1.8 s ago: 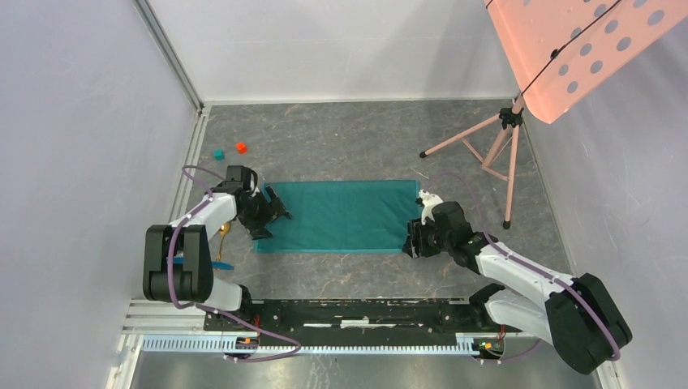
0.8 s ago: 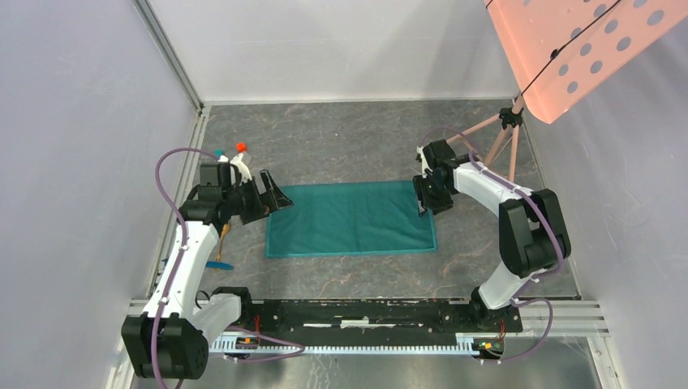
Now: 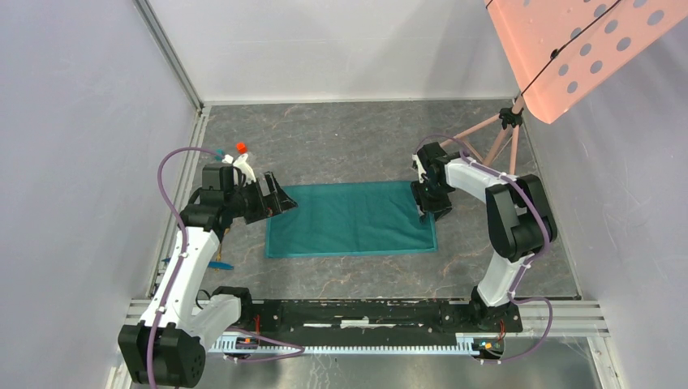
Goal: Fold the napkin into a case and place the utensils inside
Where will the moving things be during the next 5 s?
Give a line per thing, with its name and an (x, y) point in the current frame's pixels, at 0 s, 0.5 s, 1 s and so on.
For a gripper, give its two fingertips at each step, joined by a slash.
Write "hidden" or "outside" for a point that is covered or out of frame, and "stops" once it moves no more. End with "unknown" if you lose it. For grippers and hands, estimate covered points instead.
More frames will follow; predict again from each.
teal cloth napkin: (350, 219) (355, 219) (383, 220) (370, 223) (357, 225) (348, 227) stops
robot's right gripper: (422, 221)/(434, 219) (433, 219)/(433, 219) (456, 207)/(456, 207) (369, 223)/(369, 223) (340, 224)/(340, 224) (331, 226)/(331, 226) (329, 229)/(329, 229) (320, 228)/(328, 224) (342, 198)/(360, 192) (348, 204)/(356, 202) (345, 205)/(348, 205)

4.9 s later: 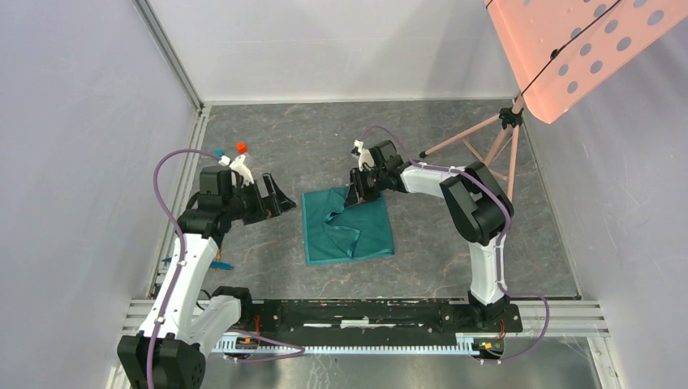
robot's left gripper: (272, 211)/(294, 204) (271, 211)/(294, 204) (271, 211)/(293, 204) (271, 211)/(294, 204) (271, 211)/(293, 204) (270, 211)/(293, 204) (267, 212)/(290, 204) (256, 212)/(280, 198) (280, 214)/(300, 200) (304, 199)/(325, 187) (314, 200)/(336, 193)
robot's right gripper: (345, 206)/(349, 205) (319, 202)/(324, 201) (326, 199)/(340, 196) (336, 218)/(347, 214) (314, 240)/(323, 237) (290, 231)/(305, 228) (286, 235)/(301, 230) (301, 244)/(315, 234) (363, 258)/(363, 258) (389, 222)/(399, 217) (391, 231)/(405, 227)

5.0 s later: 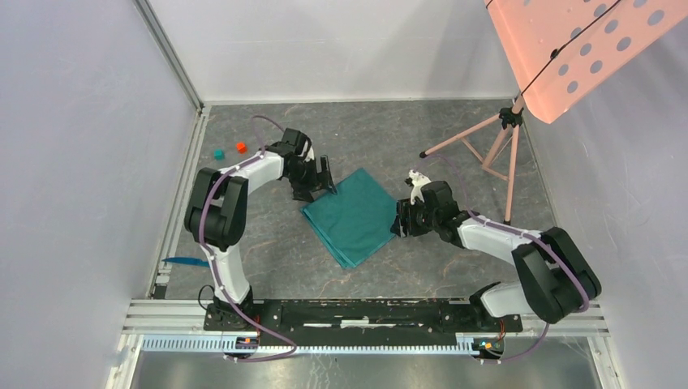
robot's left gripper: (314, 201)/(335, 194) (313, 240)/(334, 232) (314, 246)/(322, 243) (316, 254)/(321, 252) (319, 251)/(319, 251) (313, 255)/(313, 254) (313, 257)/(313, 256) (312, 256)/(313, 256) (303, 250)/(317, 246) (320, 247)/(326, 244) (316, 253)/(323, 250)
robot's right gripper: (391, 229)/(404, 226) (395, 208)/(409, 204) (391, 245)/(402, 243) (392, 253)/(401, 251) (390, 255)/(400, 252) (390, 262)/(397, 262) (391, 266)/(394, 266) (393, 269)/(393, 269) (390, 245)/(401, 242) (376, 212)/(390, 210) (386, 204)/(400, 202)

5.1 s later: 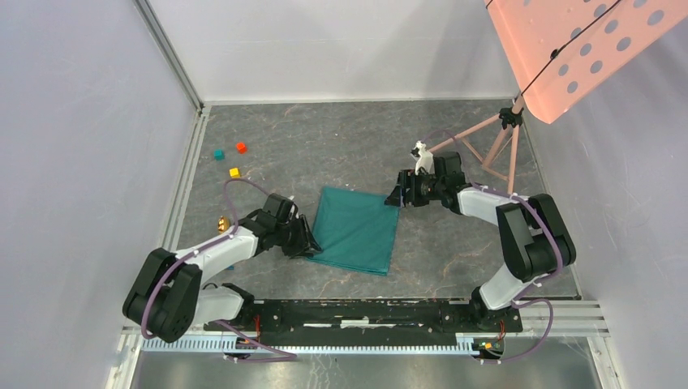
robot's left gripper: (313, 254)/(320, 250) (325, 223)/(337, 217) (321, 232)/(337, 225) (316, 242)/(333, 235) (311, 241)/(330, 234) (319, 250)/(333, 244) (332, 267)/(348, 262) (325, 269)/(338, 265) (333, 269)/(342, 267) (333, 269)/(336, 269) (332, 271)/(334, 270)
robot's right gripper: (385, 202)/(399, 200) (378, 200)/(392, 198) (362, 208)/(377, 201) (368, 265)/(377, 260) (365, 268)/(374, 262) (375, 267)/(384, 261) (404, 244)/(422, 237) (413, 253)/(420, 253) stops

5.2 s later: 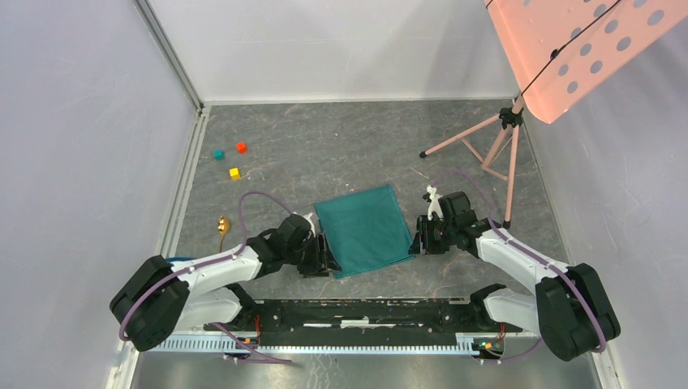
robot's right gripper: (409, 252)/(415, 251) (409, 252)/(415, 251) (409, 250)/(415, 250) (406, 250)/(412, 249) (407, 250)/(412, 250) (404, 252)/(409, 252) (406, 255)/(409, 255) (408, 253)/(409, 253) (408, 250)/(408, 250) (400, 248)/(400, 248) (387, 247)/(387, 247)

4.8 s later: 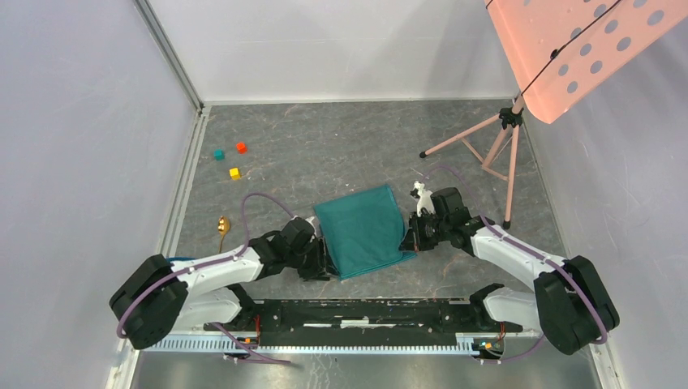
robot's left gripper: (329, 277)/(338, 274) (334, 276)/(340, 274) (335, 276)/(338, 275) (333, 277)/(336, 276) (319, 277)/(330, 273) (302, 268)/(317, 262) (303, 267)/(318, 261) (308, 222)/(322, 216) (313, 214)/(324, 211) stops
robot's right gripper: (399, 248)/(399, 248) (354, 236)/(354, 236) (330, 213)/(330, 213) (326, 208)/(326, 208) (326, 209)/(326, 209) (325, 211)/(325, 211) (316, 204)/(323, 204) (356, 195)/(364, 193) (360, 209)/(368, 207) (365, 197)/(371, 196) (367, 189)/(373, 189)

